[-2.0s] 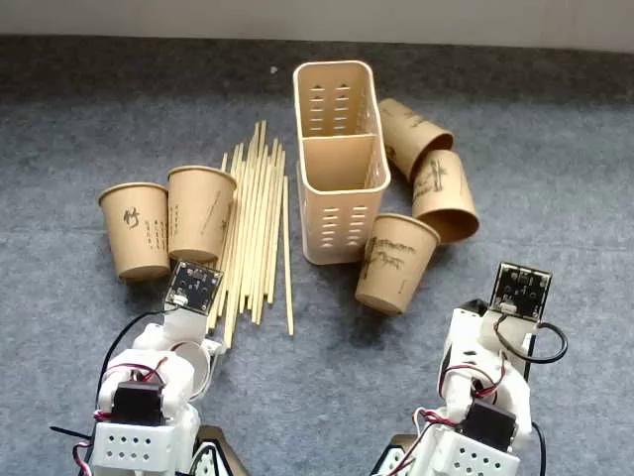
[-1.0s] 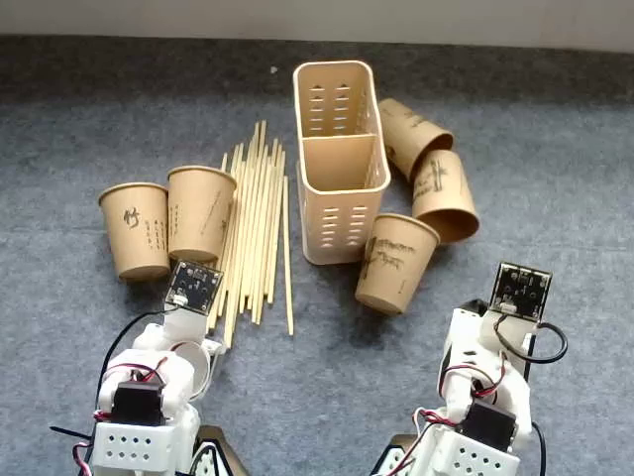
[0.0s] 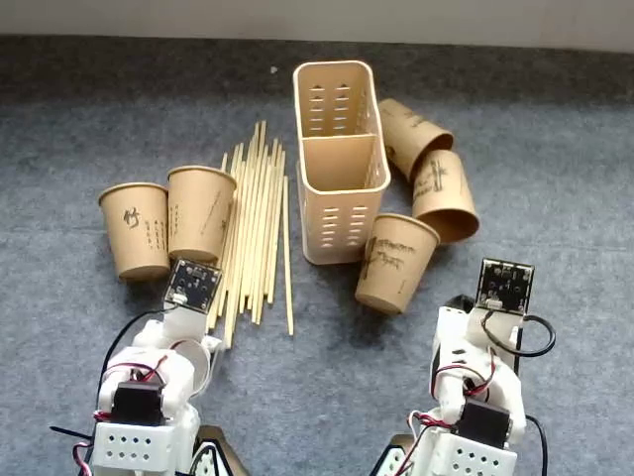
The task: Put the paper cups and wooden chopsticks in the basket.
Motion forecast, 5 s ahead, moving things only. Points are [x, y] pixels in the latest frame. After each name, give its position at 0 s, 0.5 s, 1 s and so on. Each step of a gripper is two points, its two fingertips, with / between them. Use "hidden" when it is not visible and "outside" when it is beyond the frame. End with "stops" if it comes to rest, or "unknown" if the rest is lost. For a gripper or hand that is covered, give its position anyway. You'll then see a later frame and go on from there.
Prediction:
brown paper cup with Chinese characters: [137, 230] [137, 230] [137, 230] [137, 230] [137, 230] [137, 230] [139, 242] [132, 252] [98, 141] [332, 48] [357, 77]
left gripper: [179, 322]/[187, 324] [159, 295]/[167, 297] [125, 267]/[157, 273] [98, 241]/[145, 240] [82, 217]/[129, 201] [65, 192]/[113, 162] [95, 224]/[125, 206] [100, 224]/[107, 220] [62, 116]/[71, 111] [306, 28]/[316, 30] [335, 57]/[345, 59]
right gripper: [468, 305]/[475, 307] [472, 303]/[480, 305] [478, 298]/[486, 299] [477, 304]/[485, 305] [470, 317]/[478, 318] [464, 331]/[472, 332] stops

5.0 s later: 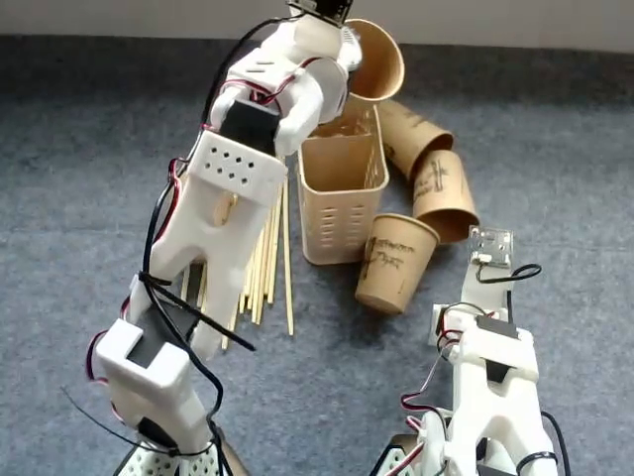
brown paper cup with Chinese characters: [357, 77] [337, 87] [335, 101] [332, 106] stops
brown paper cup with bamboo print: [200, 212] [200, 212] [200, 212] [200, 215] [198, 221] [197, 228] [198, 228] [198, 228] [196, 234] [191, 250] [180, 236]
brown paper cup with bamboo print: [444, 197] [444, 197] [444, 197] [444, 197] [444, 197] [444, 197] [444, 197] [444, 197] [444, 197] [444, 197] [437, 185]
brown paper cup with bamboo print: [395, 263] [395, 263] [395, 263] [395, 263] [395, 263] [395, 263] [395, 263] [395, 263] [395, 263] [395, 263] [392, 246]
left gripper: [335, 57]/[345, 59] [309, 70]/[319, 73] [284, 73]/[317, 78] [241, 80]/[300, 88] [210, 135]/[248, 138] [180, 190]/[197, 189] [158, 189]/[176, 185] [141, 176]/[183, 153] [152, 195]/[202, 160] [160, 224]/[168, 219] [147, 213]/[155, 208]
right gripper: [461, 331]/[469, 332] [461, 331]/[469, 332] [461, 331]/[469, 332] [461, 331]/[469, 332] [461, 331]/[469, 332] [461, 331]/[469, 332] [461, 331]/[469, 332] [462, 331]/[470, 332] [461, 313]/[469, 314] [455, 268]/[464, 269] [440, 242]/[452, 244]

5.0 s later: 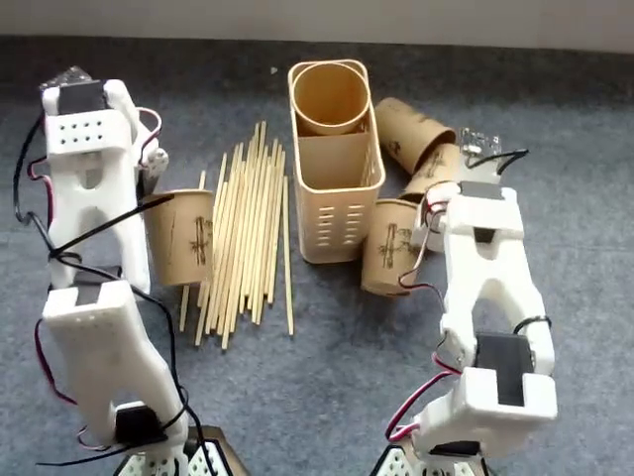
brown paper cup with Chinese characters: [330, 106] [330, 106] [330, 106] [330, 106] [330, 106] [330, 106] [330, 106] [330, 106] [331, 103] [333, 96] [335, 89]
brown paper cup with bamboo print: [180, 236] [141, 220] [135, 221] [131, 222] [130, 223] [122, 221] [139, 133] [241, 27] [326, 32] [333, 39] [340, 46]
brown paper cup with bamboo print: [437, 185] [437, 187] [438, 188] [439, 188] [438, 186] [442, 184] [461, 207] [452, 218] stops
brown paper cup with bamboo print: [392, 246] [392, 243] [392, 243] [392, 243] [393, 244] [395, 250] [395, 255] [388, 255] [385, 257] stops
brown paper cup with Chinese characters: [412, 137] [412, 137] [412, 137] [412, 137] [411, 134] [408, 125] stops
beige plastic basket: [334, 164] [333, 164] [333, 164] [333, 164] [333, 164] [333, 164] [333, 164] [333, 164] [331, 162] [326, 157] [321, 153]
left gripper: [147, 213]/[155, 208] [101, 193]/[109, 188] [94, 194]/[102, 190] [89, 195]/[97, 190] [89, 195]/[96, 191] [84, 189]/[92, 186] [108, 109]/[118, 109] [211, 13]/[221, 14] [299, 13]/[309, 14] [305, 20]/[315, 19] [311, 27]/[322, 25]
right gripper: [440, 242]/[452, 244] [450, 203]/[475, 206] [457, 218]/[491, 210] [462, 232]/[503, 213] [455, 228]/[486, 208] [464, 211]/[478, 204] [488, 212]/[498, 208] [481, 224]/[491, 221] stops

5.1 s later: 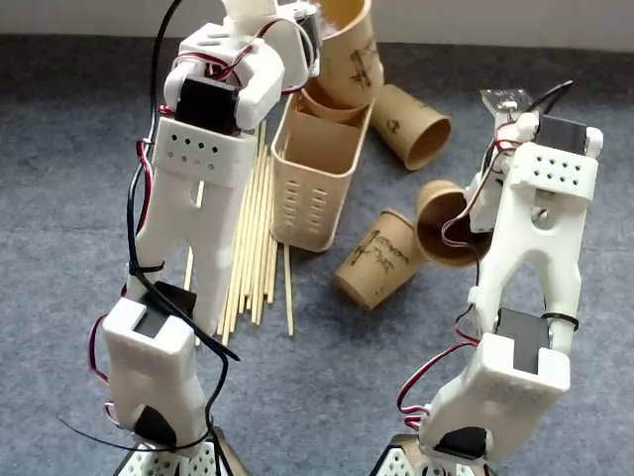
brown paper cup with bamboo print: [342, 48] [332, 52] [339, 70] [339, 75] [339, 79] [339, 79] [339, 79] [339, 79] [339, 79] hidden hidden
brown paper cup with bamboo print: [450, 222] [450, 223] [450, 223] [444, 167] [439, 110] [376, 100] [334, 95] [326, 95] [320, 95] [326, 88] [332, 81]
left gripper: [312, 29]/[323, 26] [308, 38]/[319, 33] [312, 65]/[325, 65] [189, 112]/[216, 106] [65, 159]/[108, 147] [70, 164]/[112, 151] [87, 143]/[133, 132] [122, 85]/[177, 77] [156, 40]/[219, 37] [185, 52]/[248, 54] [213, 64]/[277, 71]
right gripper: [480, 227]/[490, 224] [480, 227]/[490, 224] [480, 227]/[490, 224] [476, 174]/[487, 172] [473, 121]/[483, 120] [411, 115]/[422, 114] [372, 113]/[382, 111] [364, 114]/[375, 112] [360, 112]/[371, 110] [369, 98]/[381, 96] [377, 84]/[390, 82]

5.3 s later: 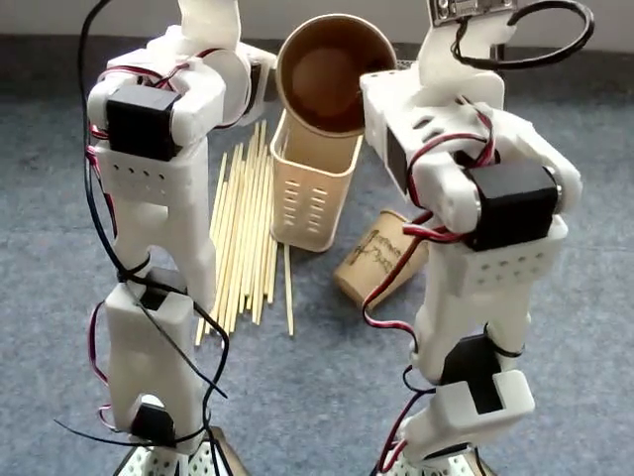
brown paper cup with bamboo print: [336, 76] [353, 55] [359, 43] [352, 54] [355, 61] [343, 72] stops
left gripper: [230, 71]/[294, 81] [170, 83]/[236, 81] [135, 89]/[201, 81] [135, 89]/[201, 81] [135, 89]/[201, 81] [141, 96]/[204, 89] [140, 113]/[198, 105] [132, 131]/[189, 121] [139, 173]/[199, 171] [187, 253]/[234, 268] [225, 297]/[262, 324]
right gripper: [382, 75]/[395, 73] [393, 54]/[405, 54] [395, 42]/[406, 43] [386, 52]/[397, 52] [385, 60]/[403, 60] [456, 83]/[490, 86] [453, 154]/[490, 156] [440, 209]/[478, 211] [446, 214]/[486, 216] [427, 234]/[466, 236] [410, 231]/[450, 232]

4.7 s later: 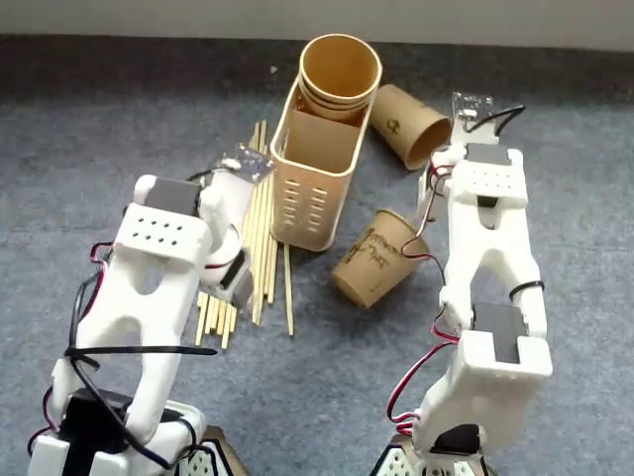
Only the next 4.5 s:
brown paper cup with bamboo print: [379, 257] [371, 264] [372, 265] [371, 269] [347, 300] [343, 296] [344, 295] [344, 295] [315, 321] [302, 336]
left gripper: [206, 284]/[248, 305] [238, 305]/[271, 337] [238, 307]/[270, 340] [239, 307]/[271, 340] [276, 325]/[300, 355] [256, 308]/[286, 340] [256, 293]/[280, 323] [287, 283]/[315, 320] [243, 316]/[265, 341] [181, 269]/[227, 282]
right gripper: [424, 230]/[463, 232] [401, 232]/[441, 232] [406, 238]/[446, 236] [404, 244]/[442, 242] [382, 268]/[413, 261] [393, 268]/[429, 262] [454, 283]/[493, 284] [453, 297]/[492, 297] [453, 297]/[491, 297] [409, 289]/[448, 283]

